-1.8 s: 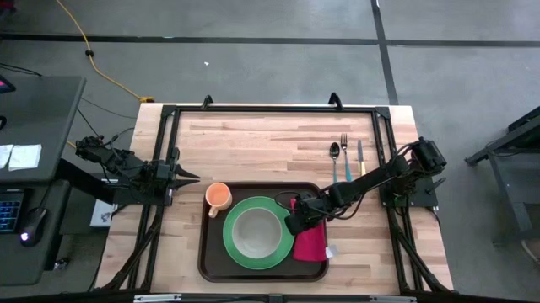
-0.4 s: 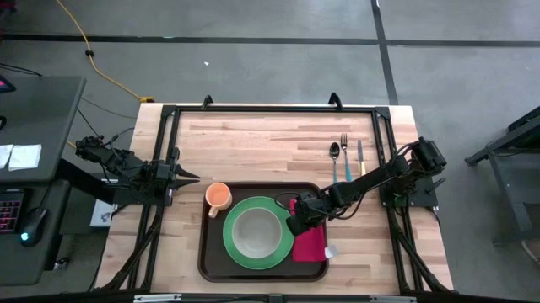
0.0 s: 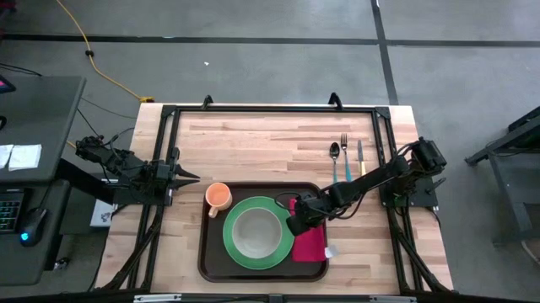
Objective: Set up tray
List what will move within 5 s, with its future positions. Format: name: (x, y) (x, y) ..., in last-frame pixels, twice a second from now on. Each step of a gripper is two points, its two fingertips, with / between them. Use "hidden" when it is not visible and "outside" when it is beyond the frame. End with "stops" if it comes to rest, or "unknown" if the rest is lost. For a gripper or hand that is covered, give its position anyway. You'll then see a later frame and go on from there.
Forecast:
robot's right gripper: (298, 230)/(303, 228) (298, 230)/(303, 228) (302, 228)/(306, 226) (324, 209)/(328, 207) (336, 188)/(340, 187) (337, 170)/(341, 169) (347, 162)/(350, 160) stops

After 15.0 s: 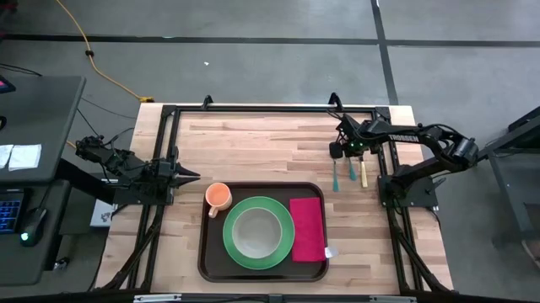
fork with teal handle: (349, 157) (352, 160) (352, 163) (351, 168) (349, 174) stops
robot's right gripper: (347, 154)/(347, 154) (350, 155)/(350, 155) (350, 157)/(350, 157) (348, 165)/(348, 165) (347, 168)/(348, 168) (348, 167)/(349, 167) (348, 168)/(349, 168) (347, 170)/(353, 170) (342, 170)/(349, 169) stops

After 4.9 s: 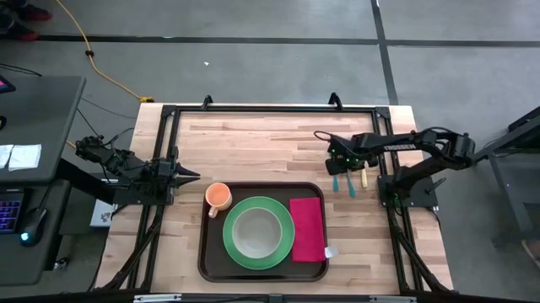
fork with teal handle: (348, 174) (348, 174) (348, 174) (349, 174) (349, 173) (349, 173) (349, 173) (352, 175) (353, 177) (351, 182) (349, 188)
robot's right gripper: (343, 168)/(349, 167) (341, 165)/(347, 163) (342, 163)/(346, 163) (343, 164)/(346, 163) (344, 165)/(345, 165) (345, 166)/(345, 166) (346, 166)/(346, 166) (348, 168)/(348, 168) (349, 170)/(349, 170) (352, 170)/(352, 170) (346, 179)/(346, 179)

